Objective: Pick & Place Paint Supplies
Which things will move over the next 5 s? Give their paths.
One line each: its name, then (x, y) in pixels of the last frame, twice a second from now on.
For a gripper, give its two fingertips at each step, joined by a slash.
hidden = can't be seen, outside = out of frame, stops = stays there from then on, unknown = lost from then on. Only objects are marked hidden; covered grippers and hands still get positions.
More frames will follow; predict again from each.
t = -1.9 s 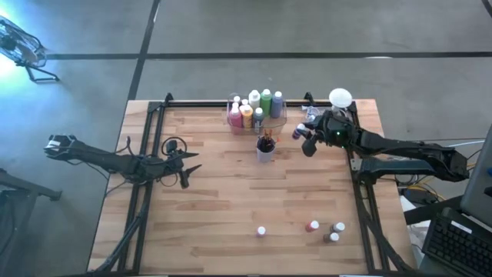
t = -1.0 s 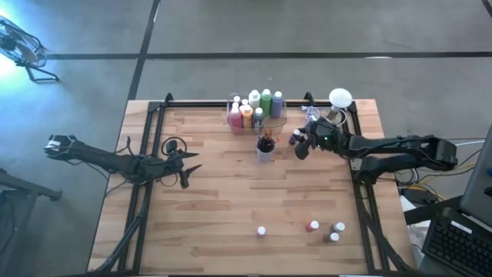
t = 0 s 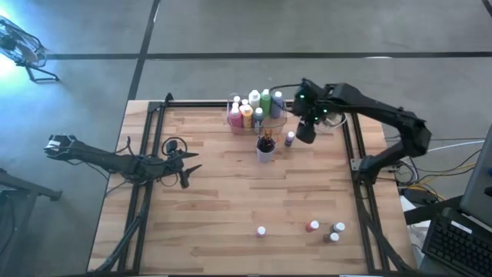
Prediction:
robot's right gripper: (298, 130)/(301, 122) (290, 137)/(292, 128) (286, 141)/(288, 133) (285, 139)/(287, 131) (287, 140)/(289, 131) (287, 142)/(290, 134) (287, 139)/(289, 134) (289, 121)/(291, 117) (285, 102)/(287, 97) (273, 106)/(276, 102) (270, 110)/(273, 106)

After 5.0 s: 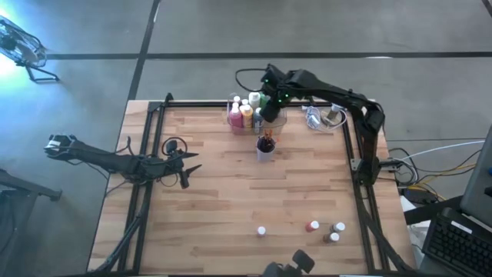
robot's right gripper: (270, 110)/(273, 106) (268, 111)/(271, 108) (266, 113)/(270, 111) (266, 116)/(270, 113) (266, 117)/(270, 113) (265, 115)/(270, 111) (276, 108)/(280, 103) (283, 138)/(284, 129) (281, 191)/(279, 182) (275, 221)/(272, 211) (268, 237)/(264, 226)

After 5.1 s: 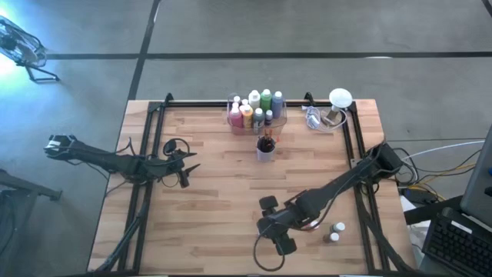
small magenta paint bottle: hidden hidden hidden hidden hidden (261, 232) (261, 232) hidden hidden (285, 109) (278, 110)
robot's right gripper: (267, 237)/(263, 227) (266, 237)/(262, 226) (264, 237)/(260, 225) (264, 239)/(260, 228) (263, 239)/(259, 228) (261, 238)/(259, 229) (261, 236)/(259, 230) (277, 203)/(276, 197) (290, 149)/(291, 143) (288, 111)/(290, 107) (278, 107)/(280, 103)

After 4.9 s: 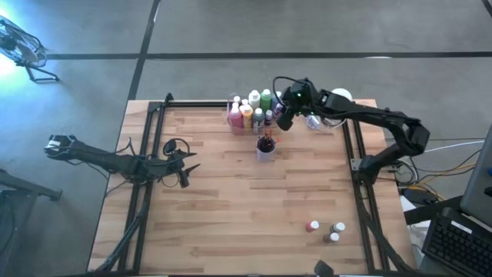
robot's right gripper: (278, 108)/(280, 104) (275, 108)/(278, 105) (274, 114)/(277, 110) (273, 115)/(276, 111) (272, 116)/(277, 111) (275, 112)/(279, 108) (286, 125)/(288, 121) (313, 182)/(314, 176) (314, 221)/(316, 212) (314, 232)/(319, 221) (315, 232)/(321, 222)

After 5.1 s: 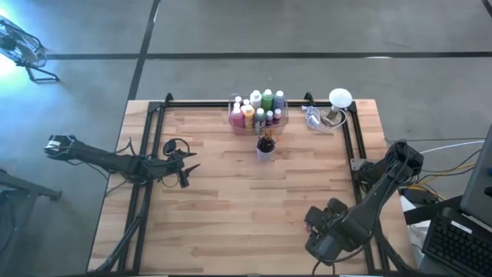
small red paint bottle: (311, 226) (311, 226) (312, 225) (312, 224) hidden (298, 135) (293, 128) (287, 116) (281, 114) stops
robot's right gripper: (314, 233)/(320, 222) (312, 231)/(318, 222) (312, 229)/(318, 218) (312, 225)/(315, 220) (315, 204)/(317, 199) (304, 158)/(306, 153) (293, 126)/(295, 122) (287, 115)/(289, 111) (282, 115)/(284, 110) (280, 120)/(282, 116) (279, 120)/(281, 116)

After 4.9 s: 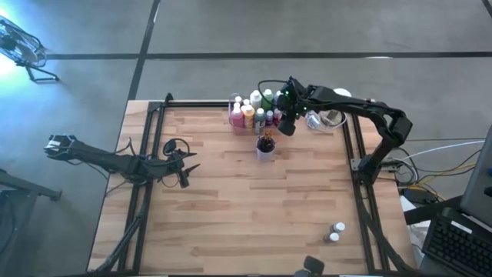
robot's right gripper: (279, 120)/(281, 117) (277, 120)/(278, 116) (279, 119)/(280, 115) (278, 118)/(280, 114) (278, 116)/(280, 112) (277, 115)/(280, 109) (282, 117)/(285, 111) (299, 141)/(300, 136) (323, 190)/(326, 182) (335, 228)/(340, 221) (337, 234)/(343, 228)

